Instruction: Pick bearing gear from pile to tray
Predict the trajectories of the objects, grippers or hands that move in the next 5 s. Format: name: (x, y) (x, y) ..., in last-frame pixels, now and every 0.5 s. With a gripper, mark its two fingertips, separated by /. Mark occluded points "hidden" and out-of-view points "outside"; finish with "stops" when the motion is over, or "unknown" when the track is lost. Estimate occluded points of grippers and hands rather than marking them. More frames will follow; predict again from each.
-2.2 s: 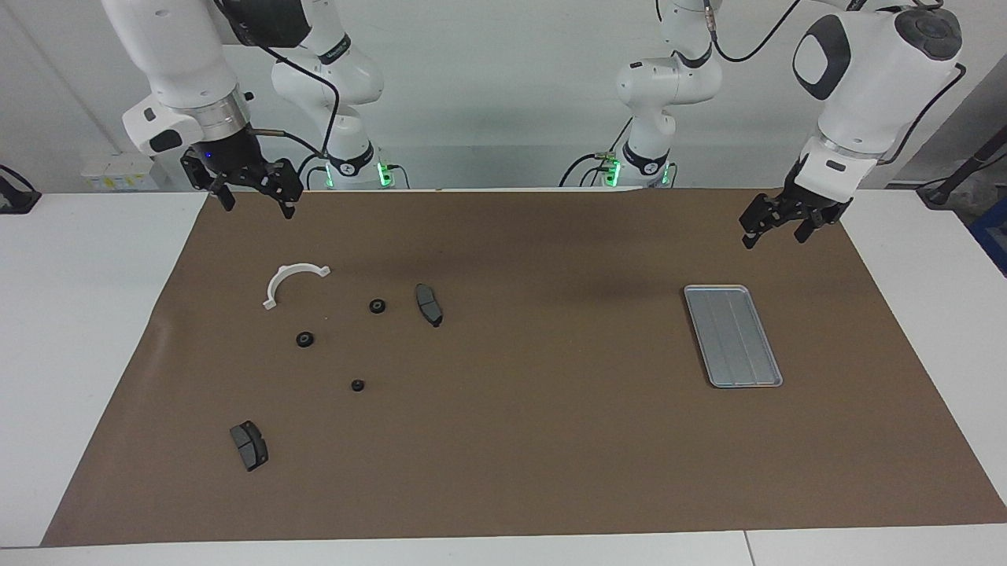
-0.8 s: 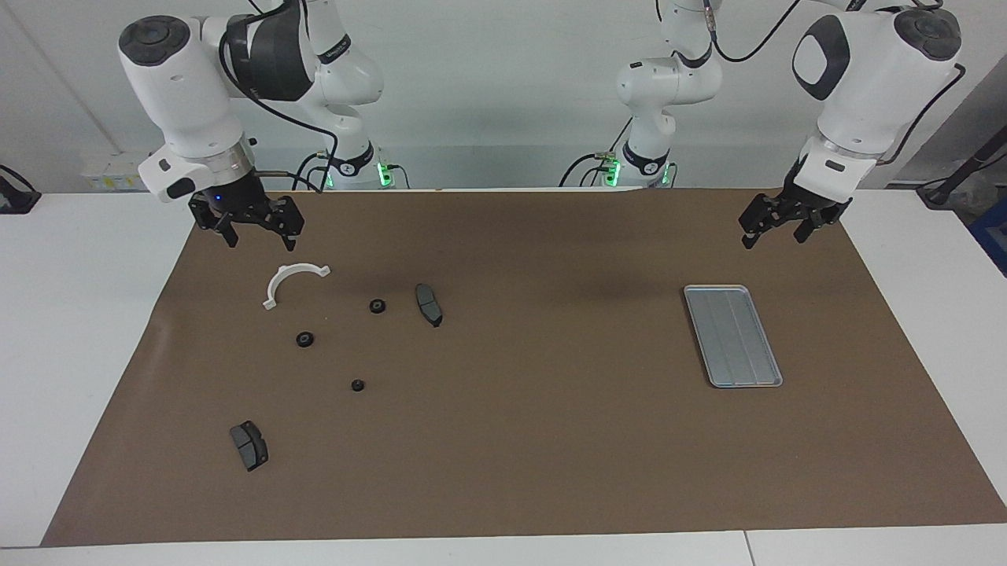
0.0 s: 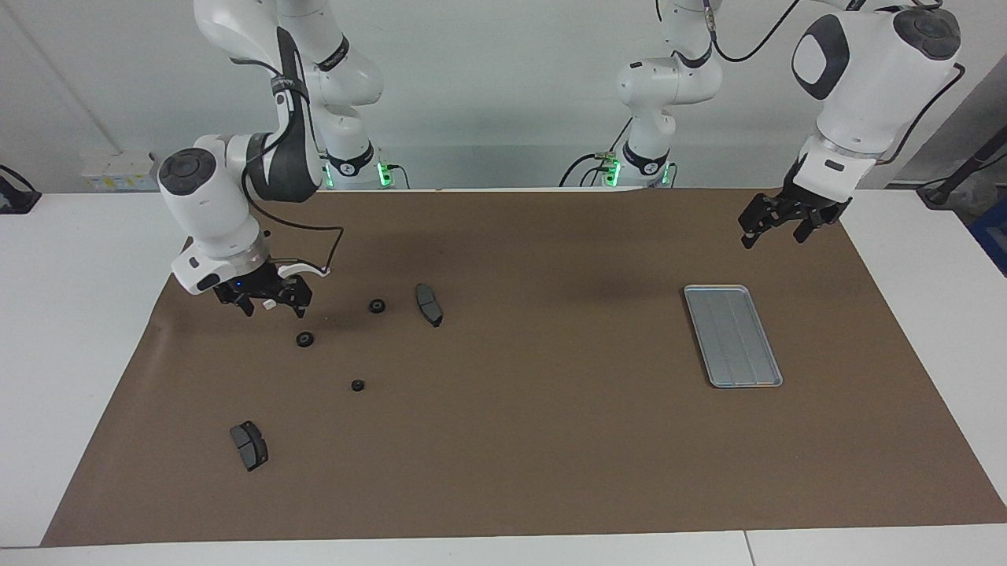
black bearing gear: (305, 340) (305, 340) (305, 340) (305, 340) (305, 340) (322, 342) (372, 337) (443, 329) (499, 331) (527, 322) (533, 318)
robot's right gripper: (252, 311)/(299, 313) (267, 339)/(311, 340) (278, 343)/(319, 344) (288, 344)/(317, 344) (296, 342)/(317, 342) (301, 344)/(317, 344) (367, 341)/(384, 342) (436, 327)/(452, 329) (491, 339)/(507, 342) (523, 322)/(538, 325) (516, 314)/(547, 319)

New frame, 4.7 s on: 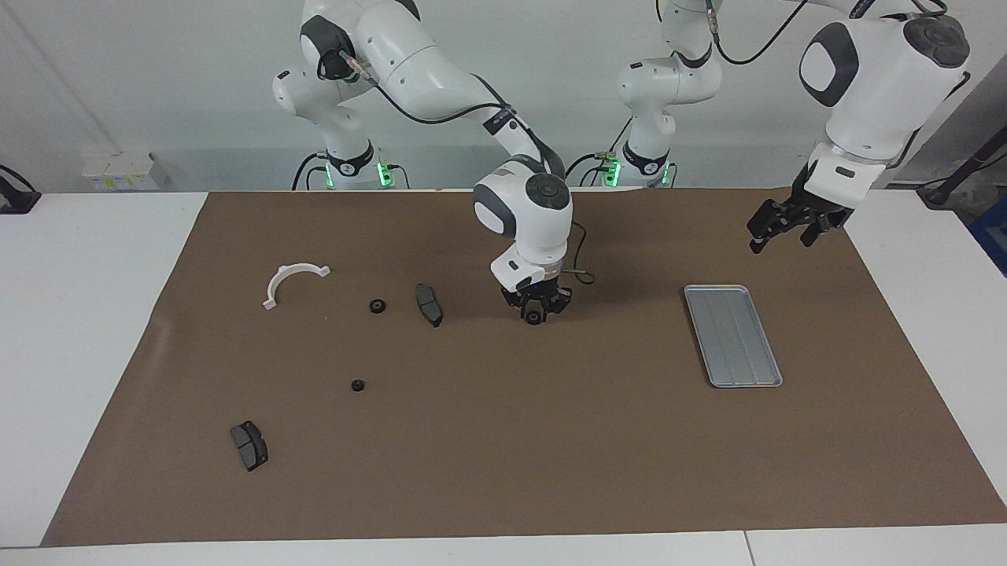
black bearing gear: (533, 316) (532, 319) (532, 319) (532, 319) (532, 319) (532, 319) (532, 319) (532, 319) (533, 318) (580, 323) (682, 317)
black bearing gear: (378, 305) (378, 305) (378, 305) (378, 305) (378, 305) (378, 305) (378, 305) (378, 305) (403, 308) (445, 309) (496, 319)
robot's left gripper: (759, 248)/(806, 241) (757, 249)/(804, 242) (721, 272)/(766, 263) (643, 297)/(688, 290) (537, 327)/(577, 319) (518, 325)/(558, 318) (513, 323)/(551, 317) (522, 320)/(542, 317) (524, 318)/(539, 316) (574, 328)/(589, 325) (690, 315)/(706, 315)
robot's right gripper: (523, 316)/(544, 319) (507, 313)/(548, 321) (438, 303)/(481, 310) (380, 297)/(423, 300) (365, 303)/(407, 304) (357, 306)/(398, 307) (365, 307)/(392, 308) (370, 309)/(385, 309) (393, 312)/(408, 313) (433, 311)/(448, 312) (488, 316)/(504, 317)

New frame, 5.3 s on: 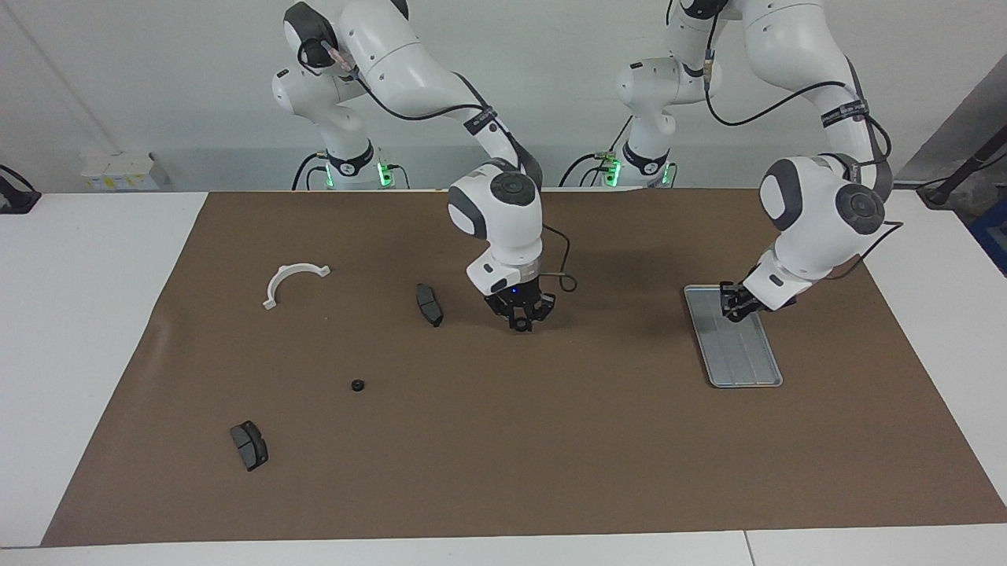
small black bearing gear: (357, 385) (357, 385) (357, 385) (357, 385) (357, 385) (357, 385) (357, 385) (357, 385) (356, 375) (376, 369) (403, 363)
robot's left gripper: (726, 313)/(742, 314) (734, 319)/(750, 321) (729, 318)/(758, 321) (696, 322)/(723, 323) (616, 319)/(642, 315) (539, 319)/(567, 314) (510, 313)/(550, 308) (504, 315)/(543, 311) (508, 317)/(536, 314) stops
robot's right gripper: (512, 326)/(528, 328) (513, 312)/(540, 317) (480, 326)/(521, 334) (412, 364)/(456, 372) (348, 378)/(393, 385) (345, 382)/(381, 386) (346, 387)/(371, 390) (352, 388)/(362, 389) (350, 375)/(361, 376) (370, 370)/(382, 372) (395, 366)/(406, 367)

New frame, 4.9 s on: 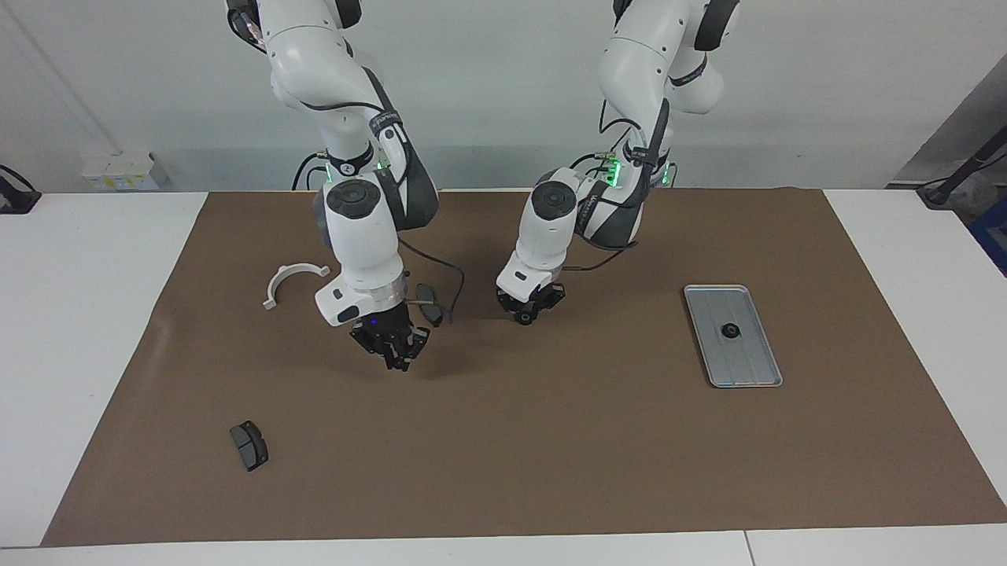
black bearing gear: (524, 318) (538, 322) (592, 329) (682, 323) (751, 319) stops
small black bearing gear: (398, 365) (440, 350) (491, 332) (526, 321) stops
robot's left gripper: (516, 318)/(531, 317) (523, 321)/(538, 319) (582, 335)/(598, 332) (685, 322)/(702, 323) (749, 315)/(765, 320) (744, 313)/(760, 317) (740, 304)/(776, 314) (672, 310)/(709, 313) (583, 311)/(616, 307) (527, 330)/(558, 324) (508, 323)/(538, 319)
robot's right gripper: (392, 366)/(404, 368) (437, 351)/(448, 353) (491, 334)/(502, 335) (521, 321)/(532, 322) (503, 312)/(542, 319) (439, 325)/(484, 335) (345, 308)/(393, 320) (250, 248)/(303, 261) (212, 214)/(271, 220) (215, 211)/(274, 214) (223, 221)/(281, 223)

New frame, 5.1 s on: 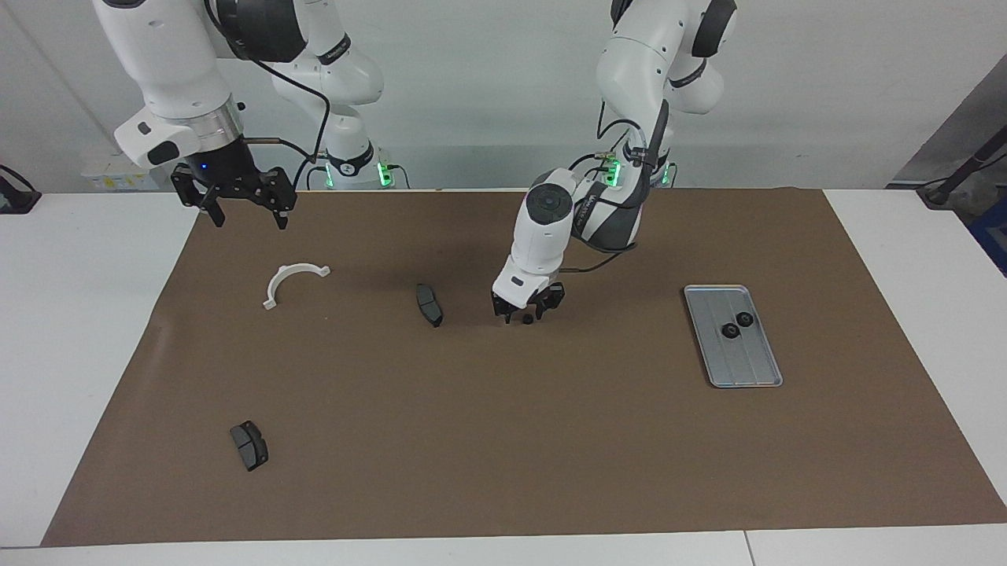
small black bearing gear: (527, 319) (527, 319) (527, 319) (529, 319) (534, 321) (588, 336) (668, 328) (712, 325) stops
robot's left gripper: (507, 321)/(536, 317) (511, 320)/(535, 316) (516, 321)/(537, 317) (523, 320)/(533, 319) (525, 322)/(535, 320) (585, 339)/(595, 336) (682, 327)/(693, 326) (709, 323)/(720, 324) (706, 320)/(725, 323) (736, 304)/(784, 309) (781, 277)/(834, 280)

